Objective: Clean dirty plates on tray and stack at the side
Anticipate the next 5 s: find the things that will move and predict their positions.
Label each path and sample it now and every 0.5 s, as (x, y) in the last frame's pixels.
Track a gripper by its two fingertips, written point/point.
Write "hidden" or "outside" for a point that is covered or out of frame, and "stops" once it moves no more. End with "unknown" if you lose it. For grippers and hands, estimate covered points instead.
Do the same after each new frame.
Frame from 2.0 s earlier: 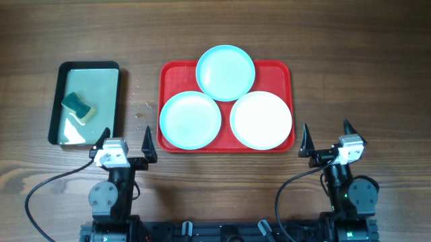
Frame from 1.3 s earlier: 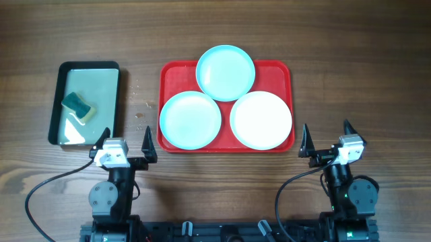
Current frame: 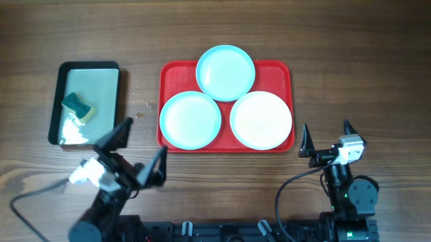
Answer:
robot's left gripper: (130, 112)/(165, 131) (86, 70)/(125, 58) (43, 112)/(68, 87) (58, 119)/(74, 93) (63, 124)/(79, 104) (71, 120)/(74, 116) (74, 123)/(75, 123) (85, 127)/(89, 123) (66, 132)/(86, 109) (67, 133)/(85, 112) (83, 125)/(89, 117)

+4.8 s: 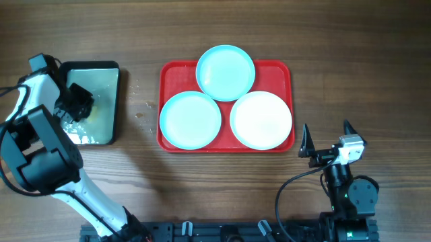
green and yellow sponge: (82, 109) (83, 109) (86, 106) (77, 98) (59, 82) (70, 85) (154, 93) (198, 122) (190, 121) stops
robot's left gripper: (82, 127)/(87, 120) (73, 128)/(91, 104) (82, 117)/(82, 117) (42, 62)/(42, 62) (49, 82)/(49, 82) (60, 85)/(60, 85) (157, 89)/(157, 89) (196, 121)/(198, 121) (173, 120)/(189, 116) (160, 107)/(191, 96) (161, 108)/(191, 97)
robot's right gripper: (306, 125)/(343, 121) (306, 125)/(343, 121) (306, 125)/(343, 121) (306, 125)/(343, 121) (306, 125)/(343, 121) (306, 125)/(343, 121) (306, 125)/(343, 121) (306, 125)/(343, 121) (306, 125)/(343, 121) (305, 135)/(342, 115) (289, 116)/(321, 77)

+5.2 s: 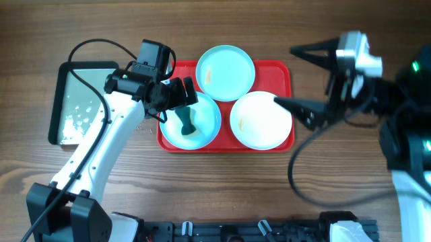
green and yellow sponge: (187, 121) (187, 121) (187, 121) (187, 121) (187, 121) (187, 121) (187, 121) (187, 122) (176, 122) (187, 114) (178, 113)
robot's left gripper: (160, 108)/(191, 97) (156, 107)/(187, 96) (156, 107)/(187, 96) (155, 107)/(186, 96) (153, 113)/(185, 103) (158, 125)/(188, 115) (176, 122)/(188, 117) (182, 125)/(189, 121) (167, 126)/(167, 126) (180, 114)/(180, 114) (167, 114)/(167, 114)
robot's right gripper: (276, 93)/(289, 47) (232, 75)/(257, 72) (217, 98)/(226, 97) (210, 104)/(220, 101) (216, 107)/(217, 107) stops

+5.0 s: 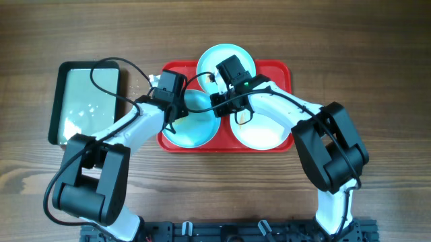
green and yellow sponge: (178, 113) (149, 105) hidden hidden hidden hidden hidden hidden (137, 111) (140, 113) (145, 113)
light blue plate: (191, 118) (192, 116) (204, 99) (205, 85) (200, 83) (241, 77) (310, 68) (325, 71) (326, 77) stops
robot's left gripper: (167, 114)/(167, 114) (151, 95)/(151, 95) (117, 114)/(117, 114) (118, 115)/(118, 115) (118, 115)/(118, 115) (118, 115)/(118, 115) (118, 115)/(118, 115) (120, 117)/(120, 117) (130, 114)/(130, 114) (135, 115)/(135, 115) (136, 115)/(136, 115)
robot's right gripper: (216, 108)/(216, 108) (218, 110)/(218, 110) (230, 76)/(231, 76) (213, 67)/(213, 67) (197, 61)/(197, 61) (227, 67)/(227, 66) (349, 72)/(349, 72) (339, 73)/(355, 85) (259, 65)/(277, 66) (249, 67)/(258, 68) (248, 71)/(249, 71)

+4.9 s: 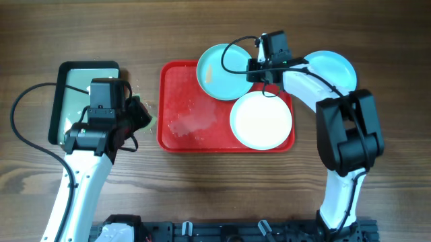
green and yellow sponge: (143, 114) (154, 108) (176, 112) (179, 111) (183, 106) (189, 102) (190, 105) (187, 108) (183, 108) (180, 108) (190, 106)
mint green plate: (226, 72) (201, 97) (199, 105) (199, 105) (197, 101) (197, 100) (198, 101) stops
robot's left gripper: (136, 115)/(136, 115) (148, 109)/(148, 109) (169, 111)/(169, 111) (171, 111)/(171, 111) (178, 108)/(178, 108) (183, 103)/(183, 103) (192, 107)/(192, 107) (173, 109)/(173, 109) (182, 93)/(183, 93) (178, 105)/(178, 105) (179, 103)/(179, 103)
robot's right gripper: (250, 71)/(253, 71) (226, 90)/(226, 90) (216, 92)/(224, 89) (223, 92)/(224, 92) (222, 98)/(222, 98) (218, 96)/(225, 96) (224, 96)/(224, 96) stops

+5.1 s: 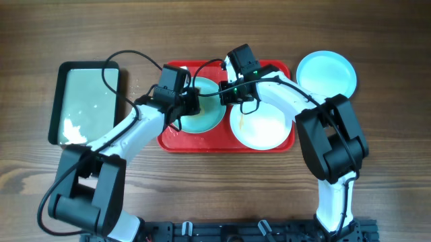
green and yellow sponge: (193, 105) (181, 111) (162, 86) (134, 98) (123, 102) stops
mint green plate: (197, 105) (197, 105) (205, 97) (209, 73) (206, 70) (290, 43) (325, 69) (329, 77) stops
white plate: (261, 120) (261, 120) (261, 120) (261, 120) (261, 120) (261, 120) (261, 120) (261, 120) (261, 120) (259, 120) (247, 120)
robot's left gripper: (188, 106)/(188, 106) (165, 115)/(165, 115) (153, 88)/(153, 88) (117, 106)/(117, 106) stops
robot's right gripper: (223, 98)/(223, 98) (222, 98)/(223, 98) (233, 82)/(233, 82) (226, 44)/(226, 44) (198, 44)/(198, 44) (308, 31)/(308, 31) (367, 73)/(371, 76) (305, 81)/(320, 89) (285, 103)/(298, 103) (281, 114)/(291, 115) (268, 116)/(276, 116)

